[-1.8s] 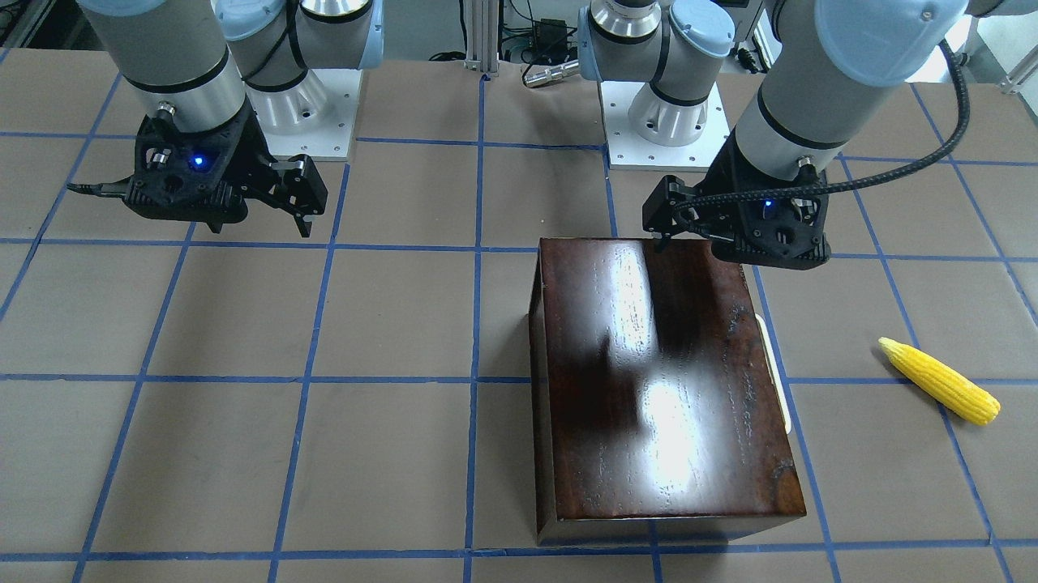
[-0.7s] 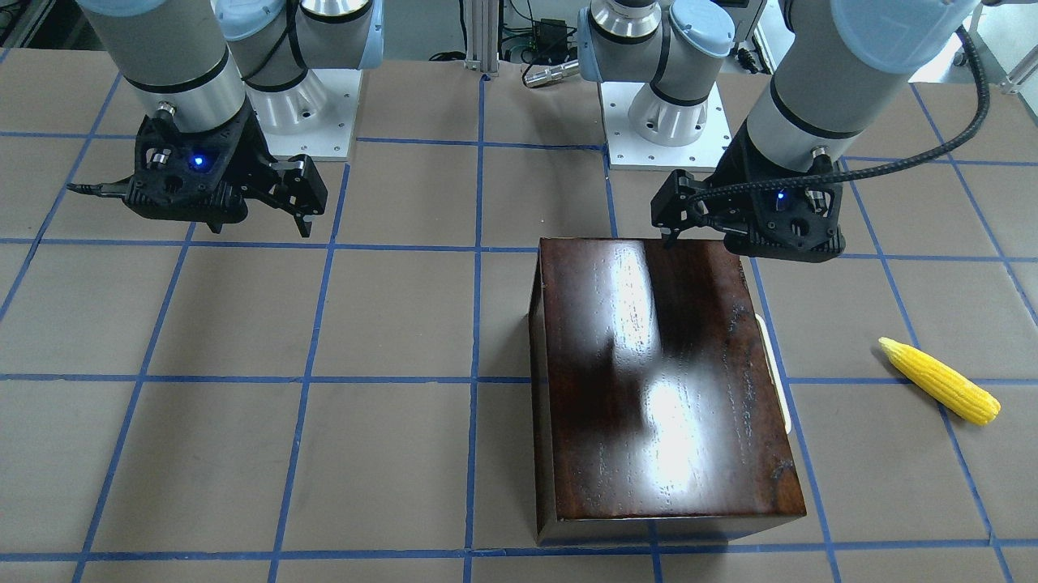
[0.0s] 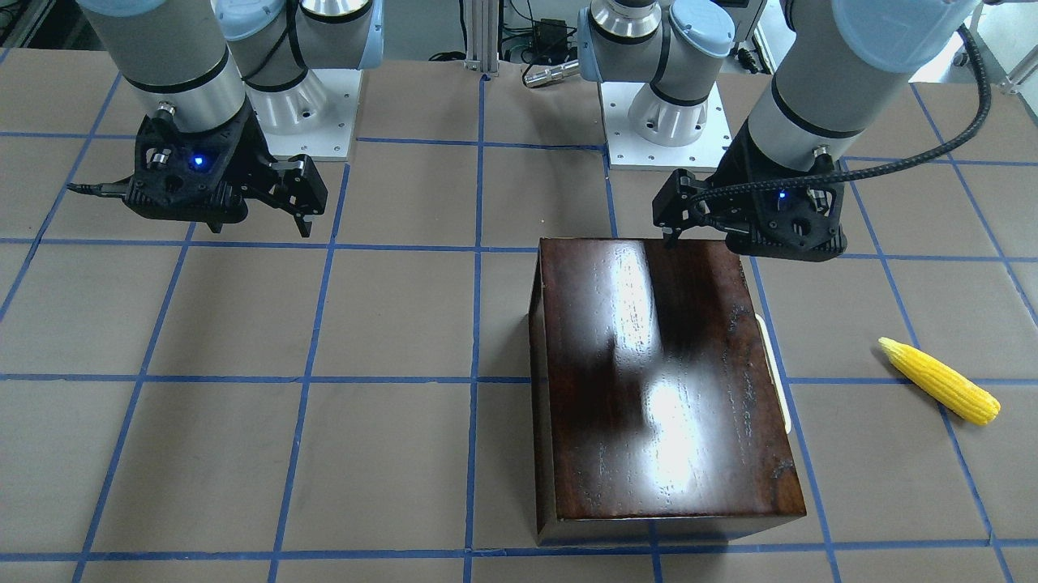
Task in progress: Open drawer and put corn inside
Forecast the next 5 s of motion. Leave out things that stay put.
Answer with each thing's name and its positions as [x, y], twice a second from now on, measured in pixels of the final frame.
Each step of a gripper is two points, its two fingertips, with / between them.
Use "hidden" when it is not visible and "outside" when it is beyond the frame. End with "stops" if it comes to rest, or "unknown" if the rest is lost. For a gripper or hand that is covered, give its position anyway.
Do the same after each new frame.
robot's left gripper: [745, 249]/[667, 242] [748, 250]/[670, 243] [750, 248]/[672, 241] [752, 249]/[673, 241] [817, 256]/[739, 254] [903, 271]/[827, 264] [932, 304]/[863, 287] [903, 336]/[842, 318] [875, 359]/[819, 339] [852, 383]/[800, 361] [837, 395]/[787, 372]

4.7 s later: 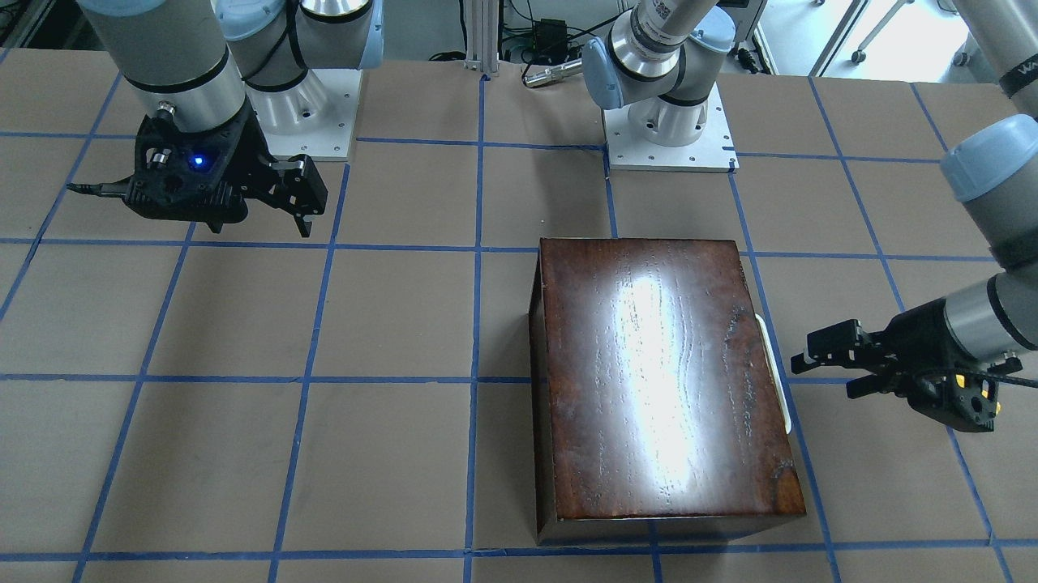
wooden drawer with white handle: [675, 385] [675, 385] [675, 385] [675, 385] [676, 385] [678, 385] [679, 385] [685, 385] [693, 385] [701, 385] [711, 385]
robot's left gripper: [847, 388]/[795, 366] [833, 399]/[783, 375] [825, 405]/[777, 381] [818, 408]/[771, 384] [810, 412]/[765, 388] [807, 413]/[763, 391] [814, 414]/[770, 391] [822, 414]/[776, 389] [833, 416]/[785, 390] [845, 419]/[796, 390] [855, 421]/[804, 390]

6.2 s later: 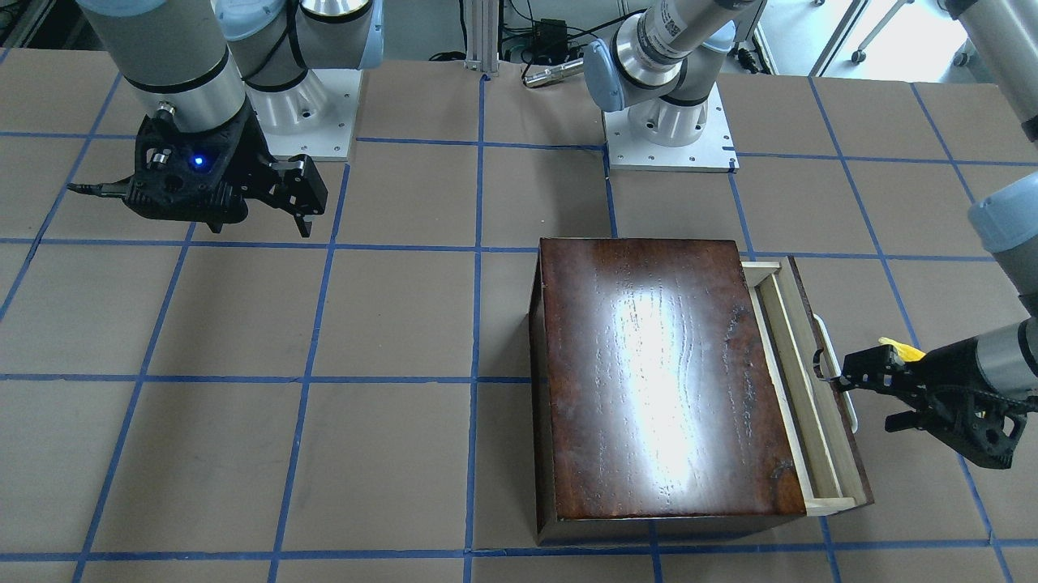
wooden drawer with white handle: [735, 385] [742, 385] [749, 385] [759, 385] [768, 385] [774, 385] stops
robot's left gripper: [881, 423]/[829, 389] [892, 423]/[839, 388] [898, 424]/[846, 388] [908, 428]/[855, 391] [919, 430]/[864, 392] [928, 425]/[874, 388] [940, 419]/[883, 383] [976, 398]/[914, 368] [1019, 365]/[961, 355] [1003, 357]/[954, 362] [986, 353]/[939, 367]

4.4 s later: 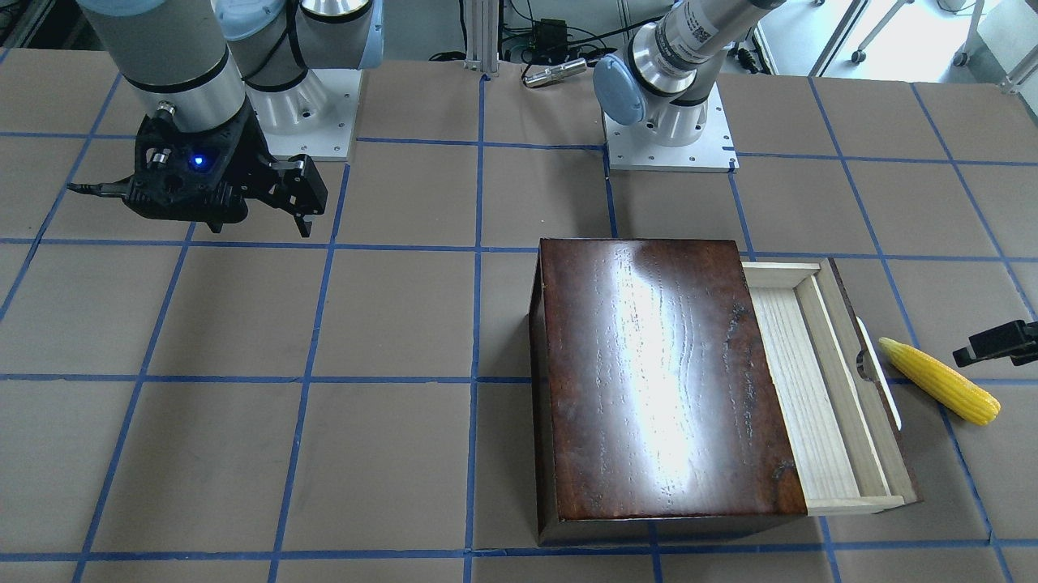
yellow corn cob: [941, 381] [941, 381] [941, 381] [941, 381] [942, 381] [945, 381] [958, 375] [989, 361] [1004, 350] [991, 345] [934, 353]
robot's left gripper: [1008, 358]/[957, 361] [986, 353]/[939, 365] [986, 362]/[940, 380] [984, 374]/[941, 394] [974, 376]/[932, 397] [965, 383]/[930, 400] [963, 389]/[947, 396] [992, 385]/[977, 390] outside/[1027, 374] [1036, 354]/[1015, 353] [935, 371]/[912, 367]

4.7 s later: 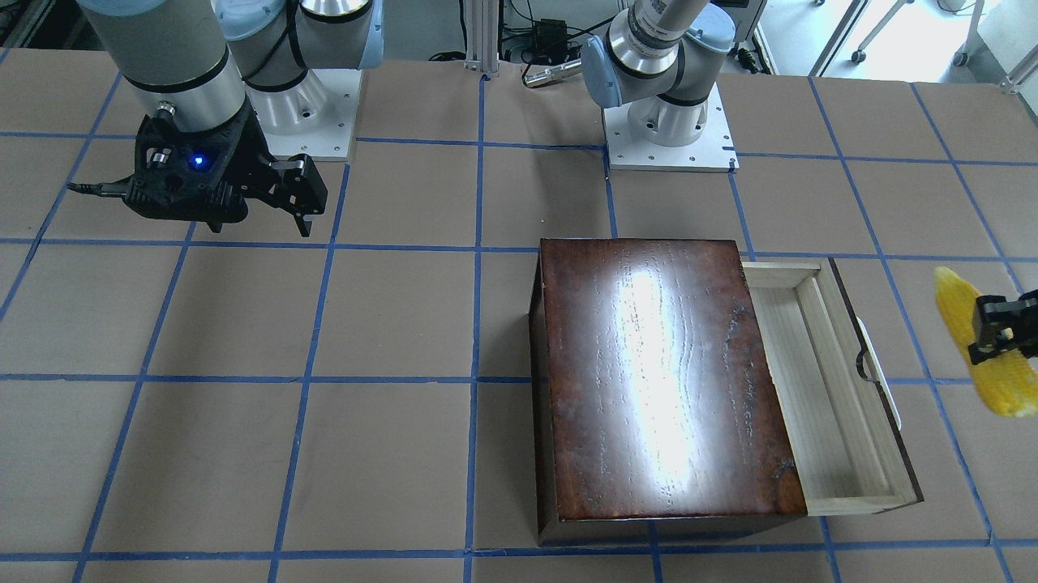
yellow corn cob: [986, 343] [908, 357] [862, 367] [838, 374] [816, 381] [817, 388] [817, 395] stops
robot's left gripper: [1008, 359]/[985, 357] [901, 376]/[880, 372] [846, 381]/[827, 377] [825, 387]/[807, 383] [819, 399]/[801, 395] [840, 403]/[787, 392] [852, 398]/[786, 384] [852, 372]/[779, 360] [815, 327]/[737, 313] [756, 301]/[677, 285] [730, 276]/[653, 264]

